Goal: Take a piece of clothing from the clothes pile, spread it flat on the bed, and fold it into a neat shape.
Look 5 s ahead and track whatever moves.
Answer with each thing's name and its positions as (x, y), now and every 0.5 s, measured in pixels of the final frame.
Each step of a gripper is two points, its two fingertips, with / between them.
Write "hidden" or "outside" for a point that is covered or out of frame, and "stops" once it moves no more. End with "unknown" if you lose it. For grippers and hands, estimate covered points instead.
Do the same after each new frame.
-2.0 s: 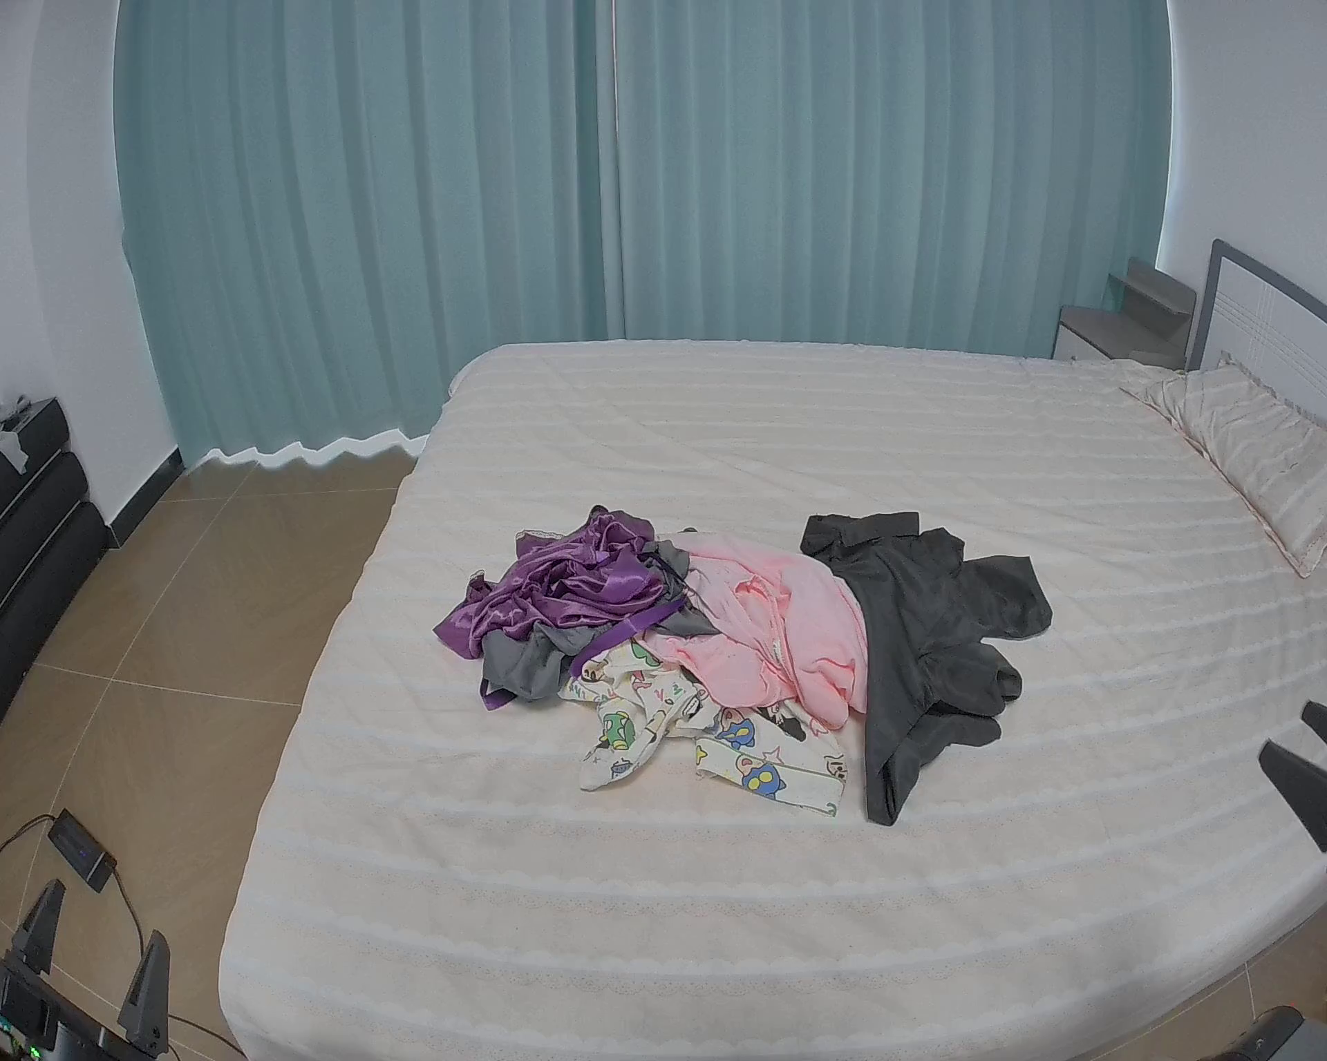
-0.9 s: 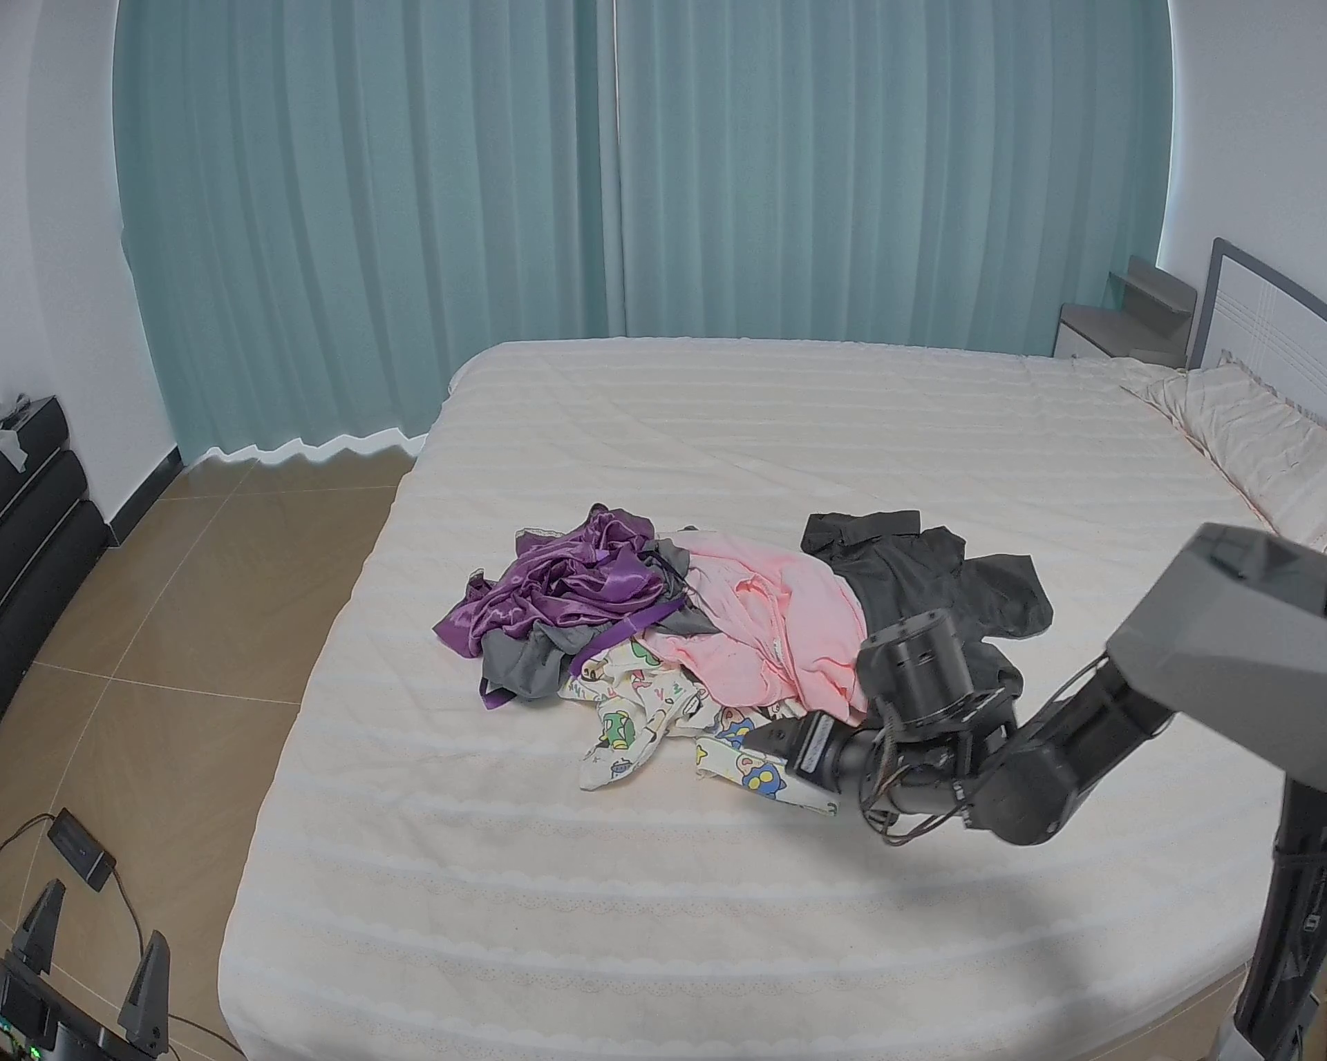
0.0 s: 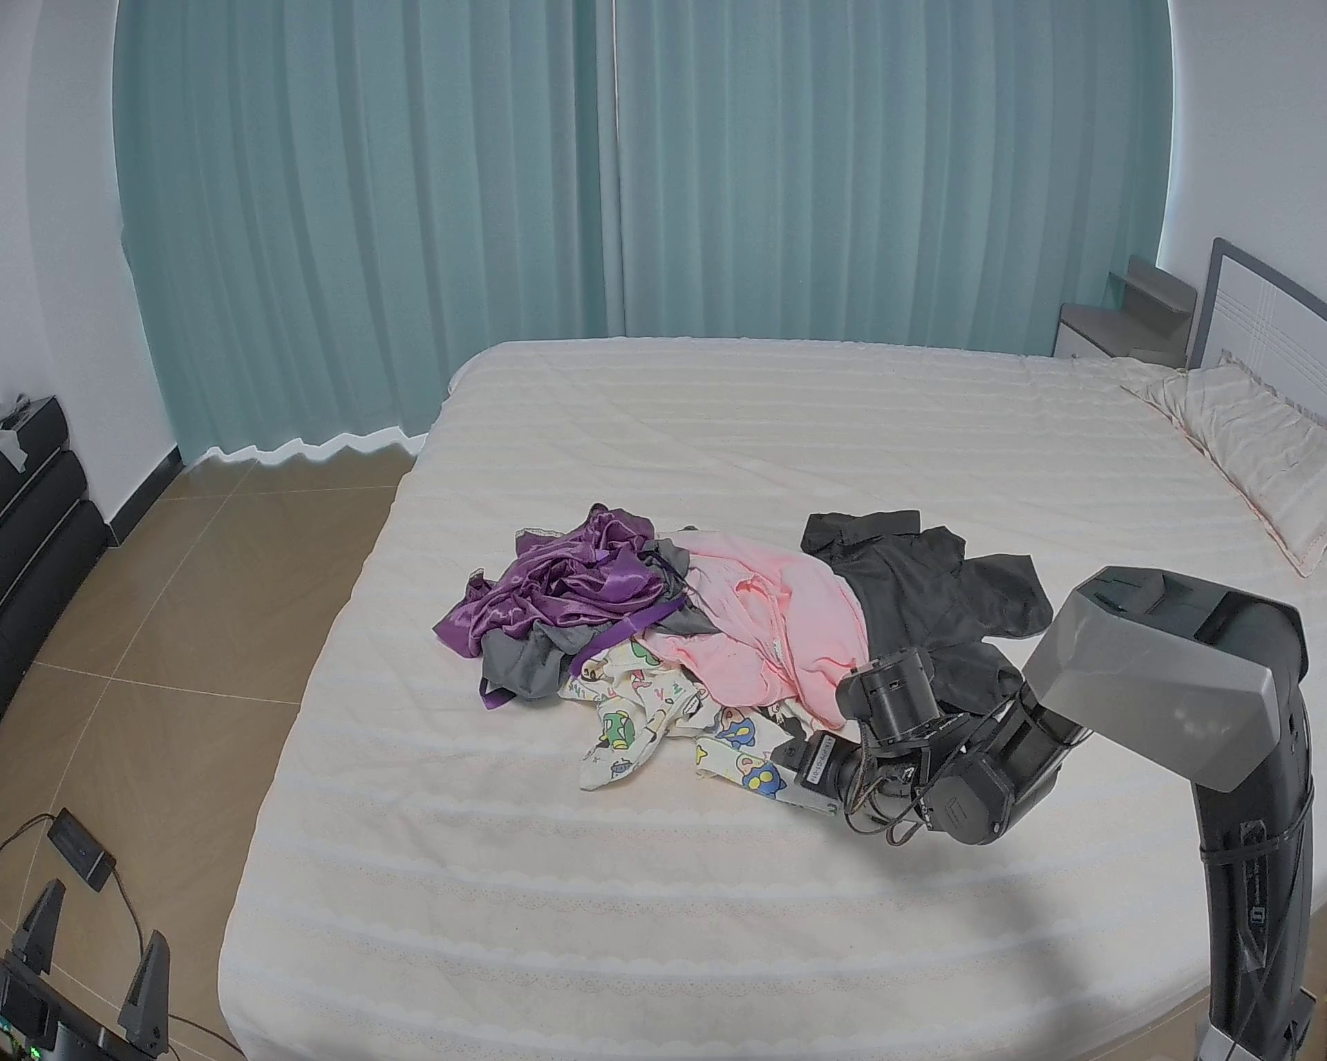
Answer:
white cartoon-print shirt: (697, 719) (697, 719) (701, 720) (713, 725) (761, 747) (821, 780) (851, 796) (853, 779) (872, 757) (879, 743) (879, 745)
robot's left gripper: (61, 883)/(156, 933) (61, 883)/(156, 933) (61, 883)/(156, 933) (61, 883)/(156, 933) (61, 883)/(157, 933) (26, 812)/(115, 893) (240, 802)/(326, 917) (447, 808)/(532, 891) (588, 819)/(672, 874) (620, 802)/(705, 847) (659, 793)/(692, 799)
robot's right gripper: (780, 754)/(859, 787) (735, 745)/(815, 775) (781, 756)/(785, 757) (828, 789)/(833, 791) (904, 791)/(908, 793) (1055, 746)/(1055, 746) (1087, 696)/(1085, 697) (1061, 642)/(1060, 644) (1038, 538)/(1038, 542) (1021, 498)/(1021, 503) (1028, 478)/(1029, 483)

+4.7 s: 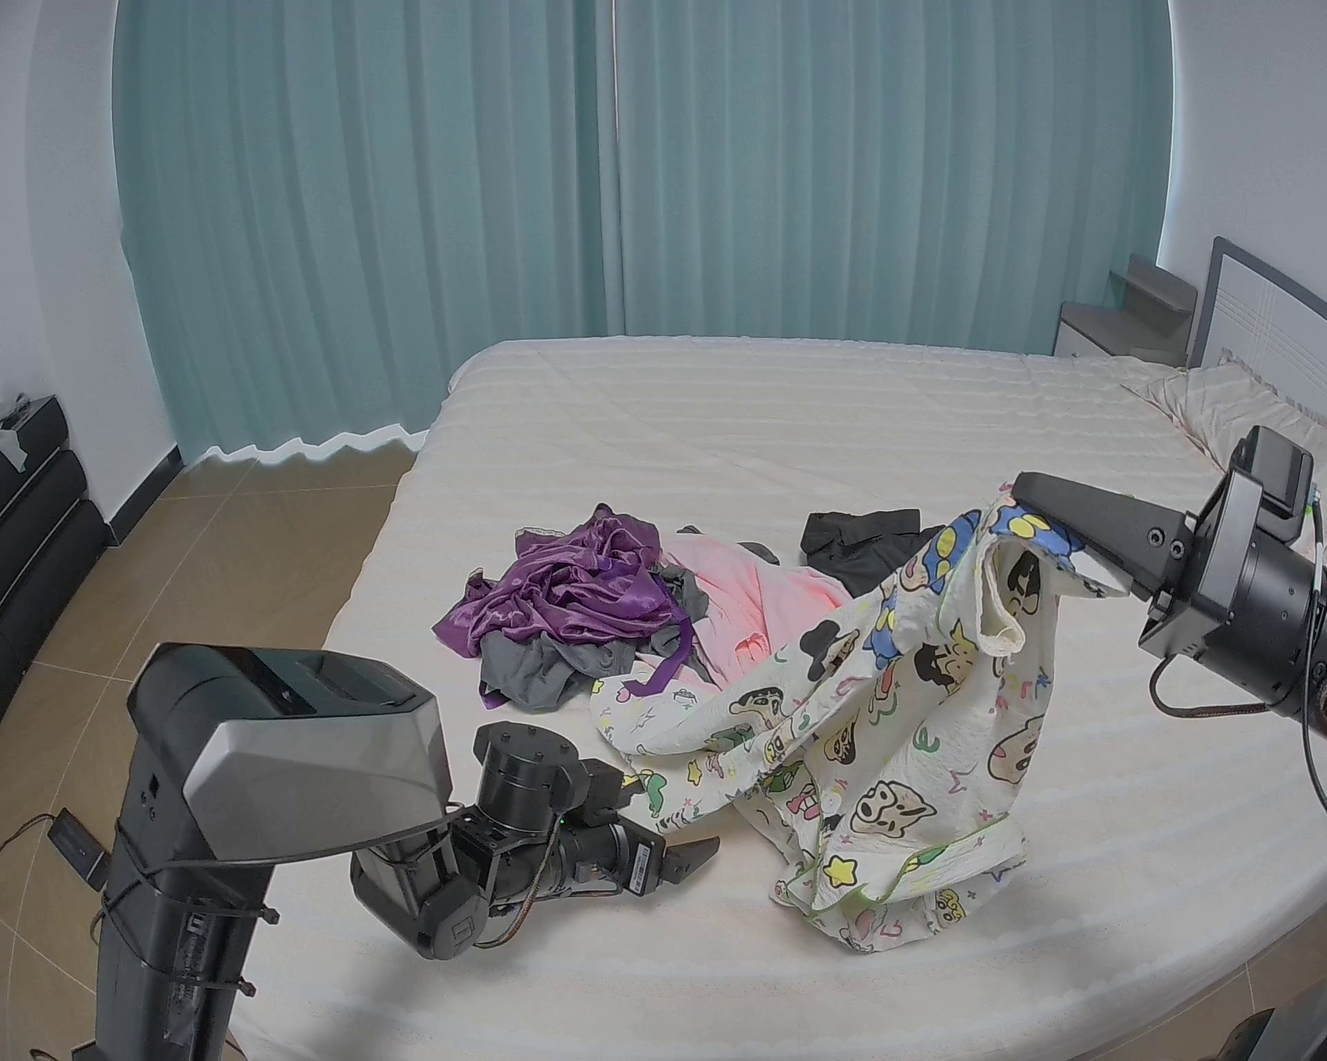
white cartoon-print shirt: (879, 740) (878, 749) (877, 758) (829, 622) (780, 808) (777, 815) (774, 821) (775, 815) (766, 813) (750, 809) (737, 805)
robot's left gripper: (627, 798)/(711, 838) (660, 784)/(664, 784) (567, 638)/(572, 637) (495, 457)/(501, 455) (534, 601)/(540, 600) (597, 668)/(603, 667) (604, 681)/(610, 680) (604, 672)/(610, 671) (606, 672)/(612, 671) (605, 668)/(611, 667) (606, 651)/(612, 650)
robot's right gripper: (1021, 483)/(1022, 488) (1039, 503)/(1040, 508) (1038, 527)/(1040, 532) (1074, 270)/(1075, 277) (946, 652)/(948, 655) (921, 721)/(922, 723) (912, 726)/(914, 728) (927, 695)/(929, 697) (938, 682)/(940, 685) (944, 675)/(945, 678) (946, 672)/(948, 675)

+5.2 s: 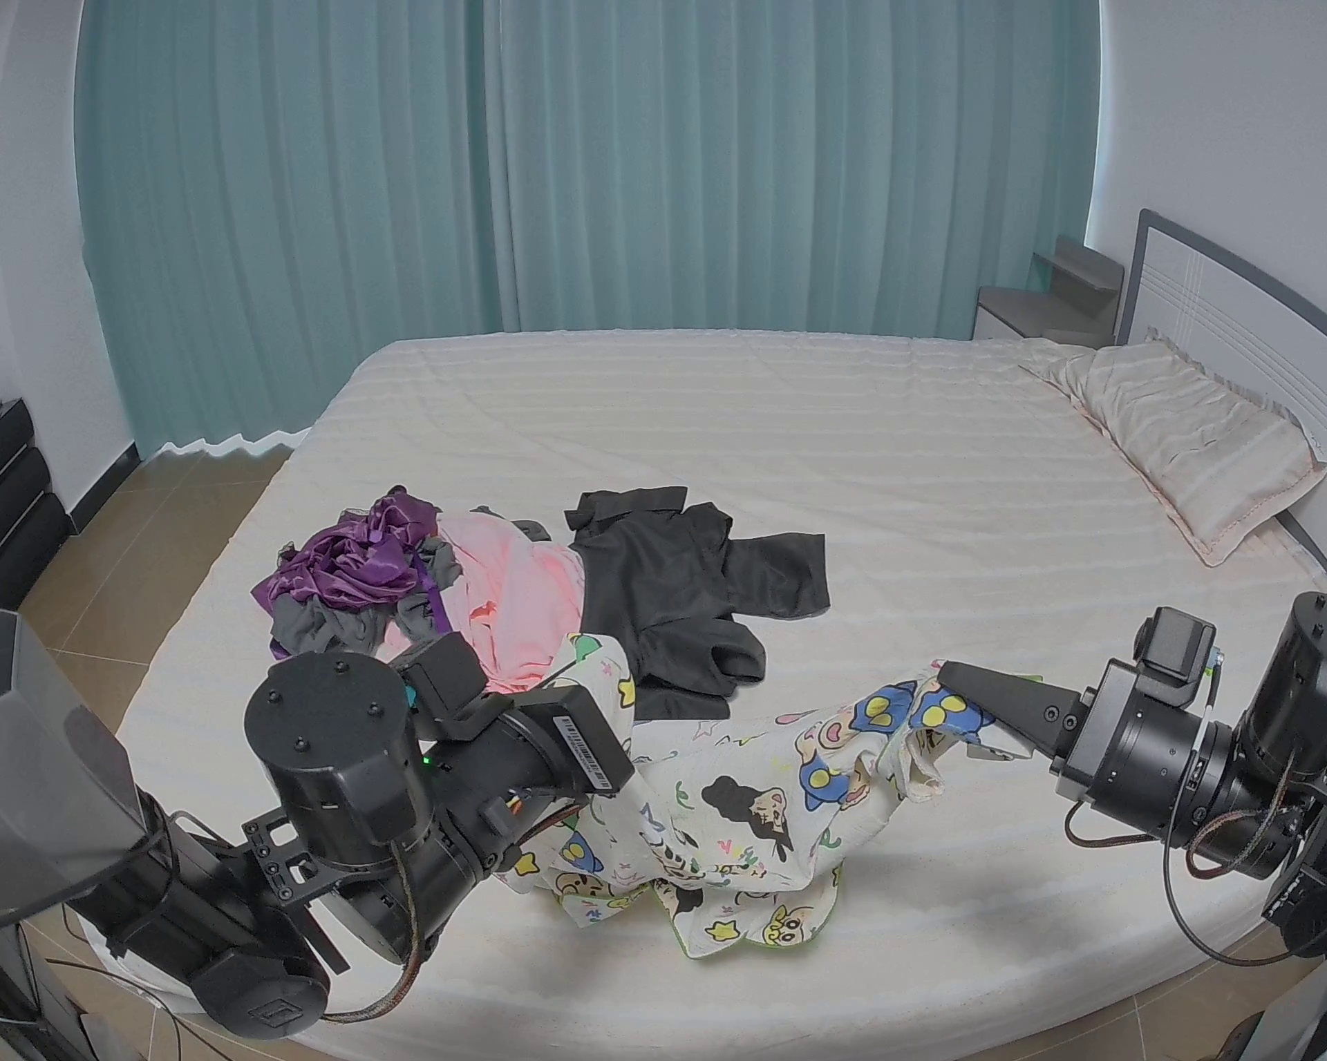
white cartoon-print shirt: (732, 804) (728, 810) (728, 816) (728, 821) (728, 821) (730, 817) (740, 807) (791, 764) (826, 736) (740, 697) (709, 690)
robot's left gripper: (606, 652)/(612, 651) (606, 652)/(612, 651) (606, 651)/(612, 650) (606, 651)/(612, 650) (606, 652)/(612, 651) (612, 643)/(618, 642) (608, 631)/(614, 630) (552, 564)/(558, 562) (419, 513)/(425, 512) (363, 484)/(369, 481) (436, 467)/(441, 465)
robot's right gripper: (947, 672)/(949, 675) (952, 667)/(953, 670) (955, 666)/(956, 669) (953, 667)/(955, 670) (953, 668)/(954, 671) (954, 666)/(956, 669) (972, 647)/(973, 650) (1065, 568)/(1064, 571) (1216, 389)/(1212, 394) (1092, 316)/(1092, 321) (990, 329)/(992, 333)

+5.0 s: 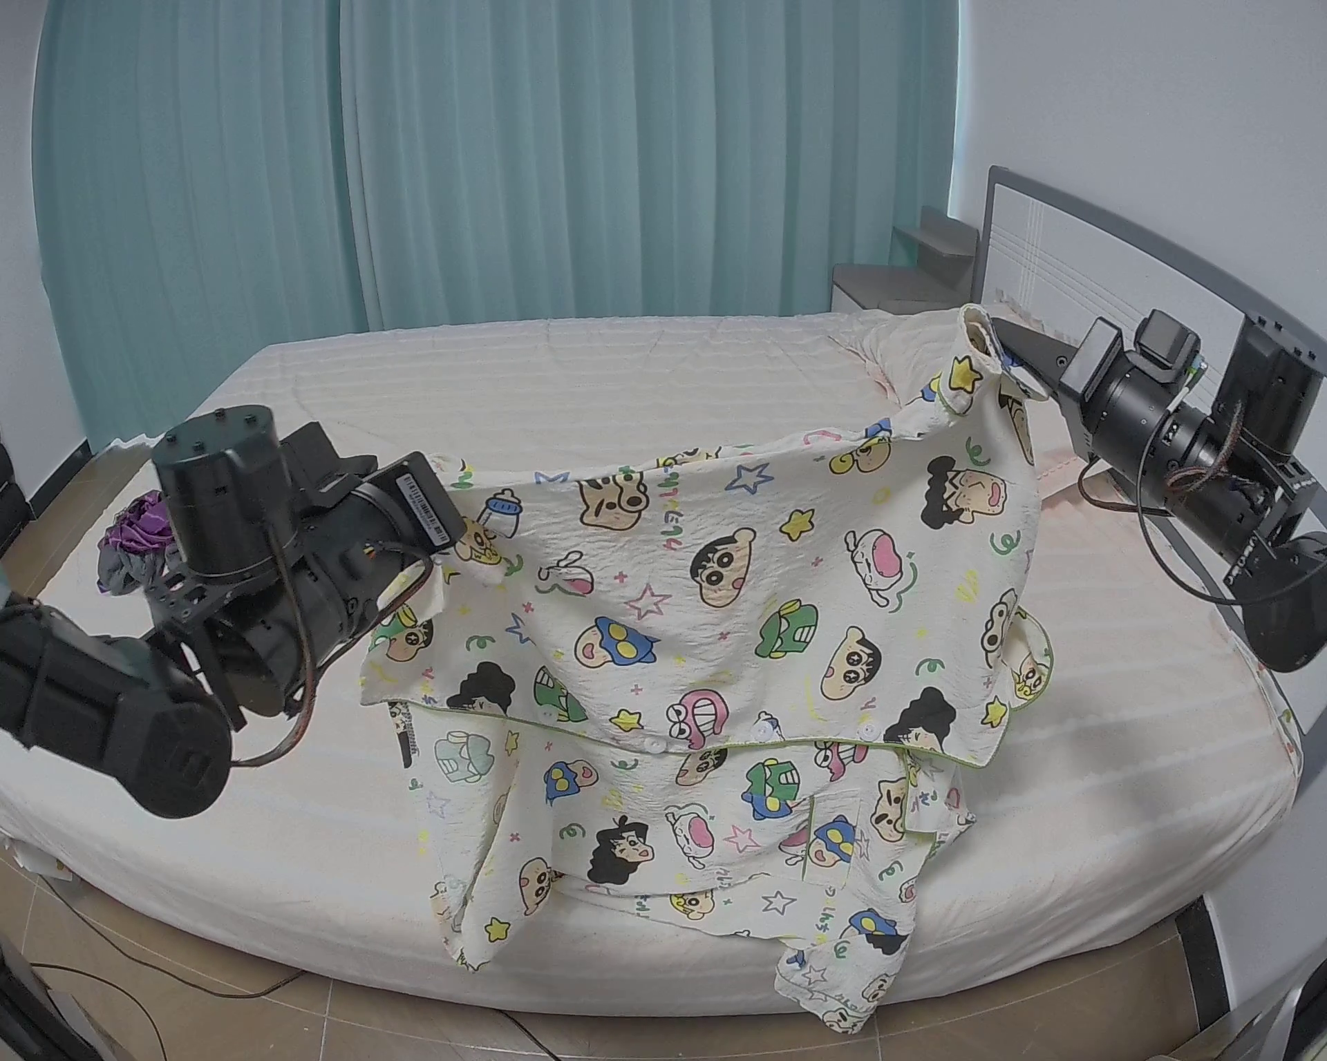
white cartoon-print shirt: (709, 690) (719, 742) (703, 781) (701, 814) (701, 831) stops
robot's left gripper: (436, 467)/(441, 465) (488, 520)/(492, 518) (504, 585)/(509, 583) (517, 624)/(521, 622) (466, 641)/(529, 609) (392, 638)/(458, 597) (354, 634)/(417, 580) (321, 765)/(383, 695) (320, 789)/(374, 712) stops
robot's right gripper: (990, 329)/(992, 333) (950, 386)/(952, 390) (928, 471)/(931, 474) (914, 525)/(916, 528) (875, 518)/(925, 562) (914, 544)/(966, 592) (1004, 631)/(1053, 680) (1028, 731)/(1066, 793) (944, 775)/(989, 840) (950, 793)/(966, 814) (950, 779)/(953, 781)

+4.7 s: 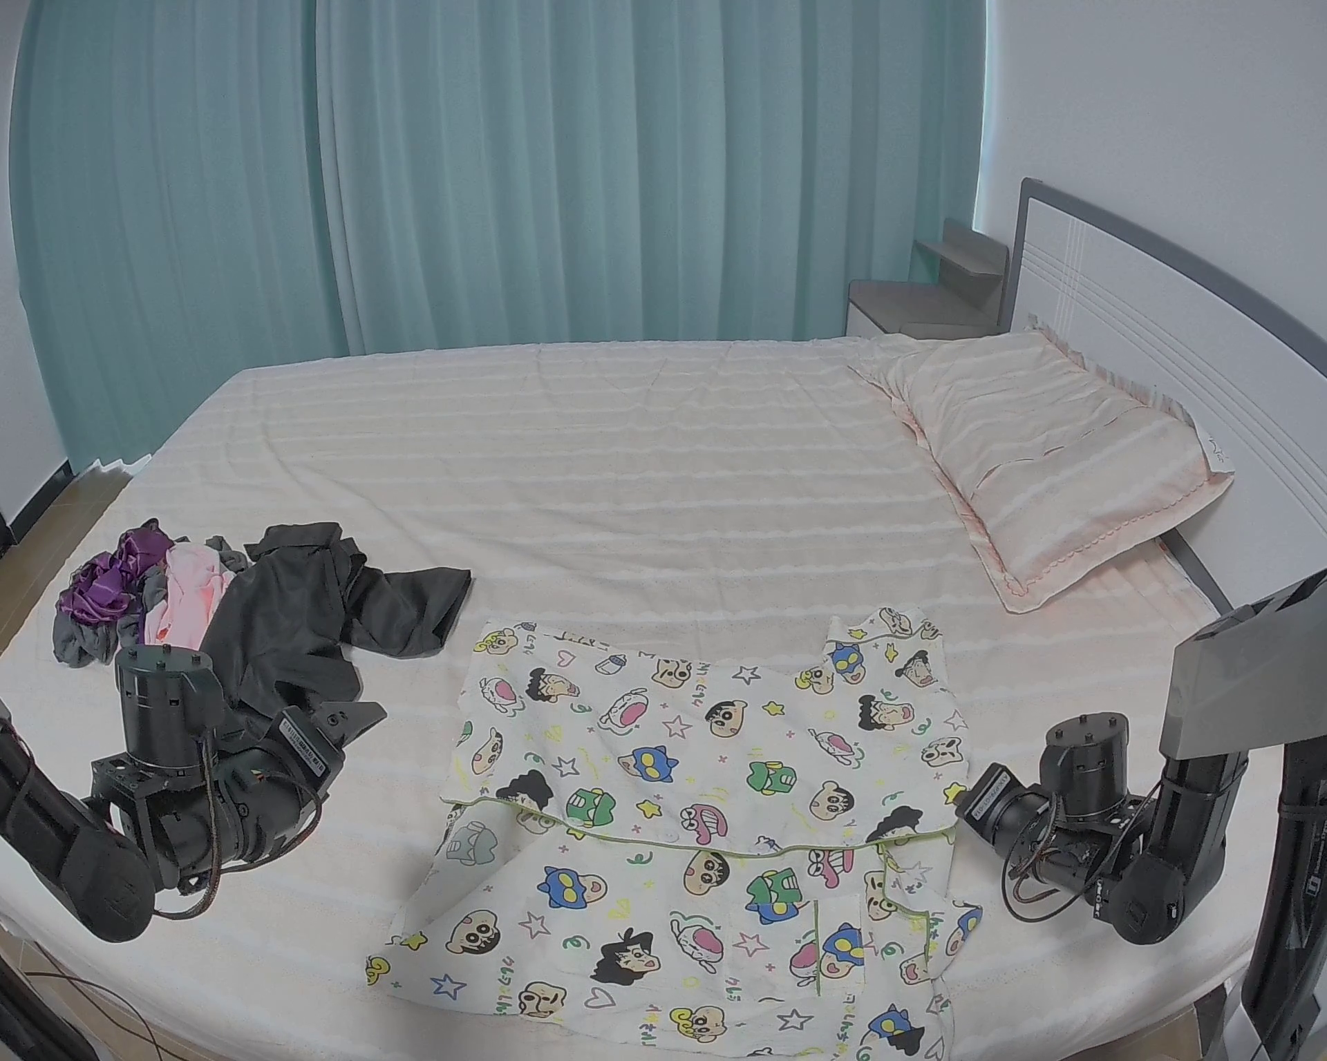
robot's left gripper: (325, 790)/(380, 714) (328, 792)/(383, 716) (330, 798)/(387, 723) (335, 801)/(391, 727) (348, 811)/(407, 739) (357, 821)/(417, 750) (362, 825)/(421, 753) (364, 825)/(423, 753) (374, 838)/(436, 767) (340, 831)/(395, 755) (318, 828)/(371, 750)
robot's right gripper: (960, 797)/(962, 799) (930, 777)/(933, 778) (878, 723)/(881, 725) (840, 727)/(846, 729) (783, 734)/(866, 755) (785, 745)/(871, 763) (803, 761)/(891, 774) (894, 795)/(975, 809) (974, 836)/(1048, 843) (960, 842)/(1040, 833) (898, 862)/(982, 848)

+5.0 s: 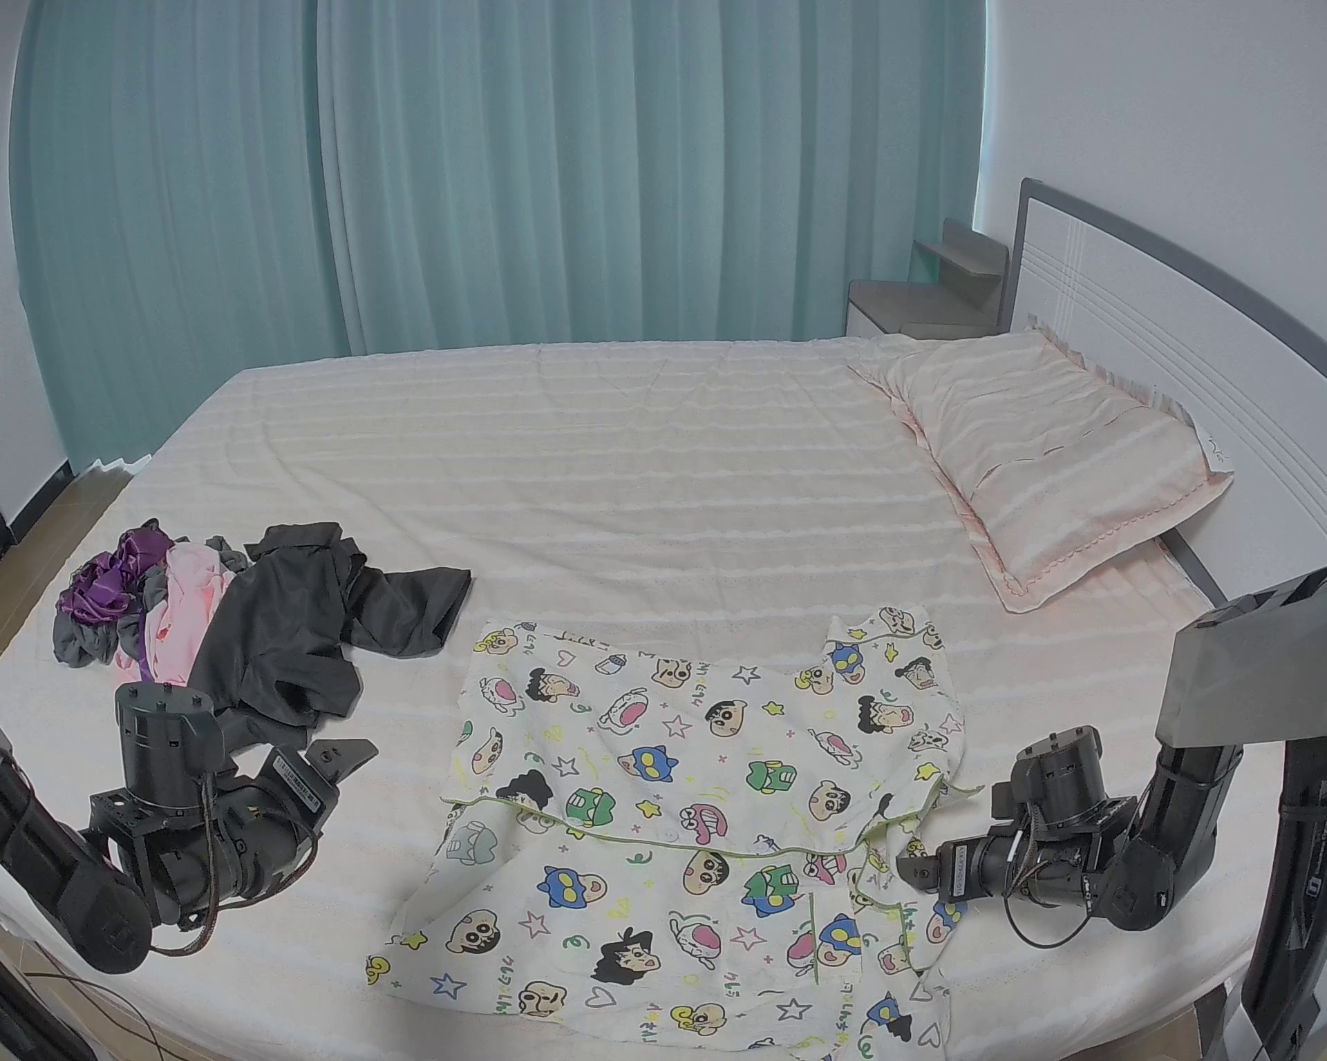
white cartoon-print shirt: (697, 837) (697, 837) (697, 837) (697, 837) (697, 837) (699, 837) (701, 837) (701, 837) (701, 831) (703, 815) (732, 807)
robot's left gripper: (318, 828)/(371, 750) (322, 827)/(374, 749) (323, 826)/(376, 748) (327, 827)/(381, 750) (328, 832)/(382, 756) (329, 834)/(382, 756) (331, 835)/(384, 757) (333, 835)/(385, 757) (348, 855)/(403, 781) (368, 888)/(427, 817) (373, 881)/(431, 808)
robot's right gripper: (898, 862)/(982, 848) (914, 865)/(921, 865) (974, 837)/(977, 838) (918, 843)/(992, 851) (892, 857)/(920, 858) (906, 858)/(910, 858) (983, 804)/(987, 805) (980, 816)/(1021, 824) (965, 803)/(1036, 834) (966, 822)/(1035, 853) (942, 819)/(1013, 847)

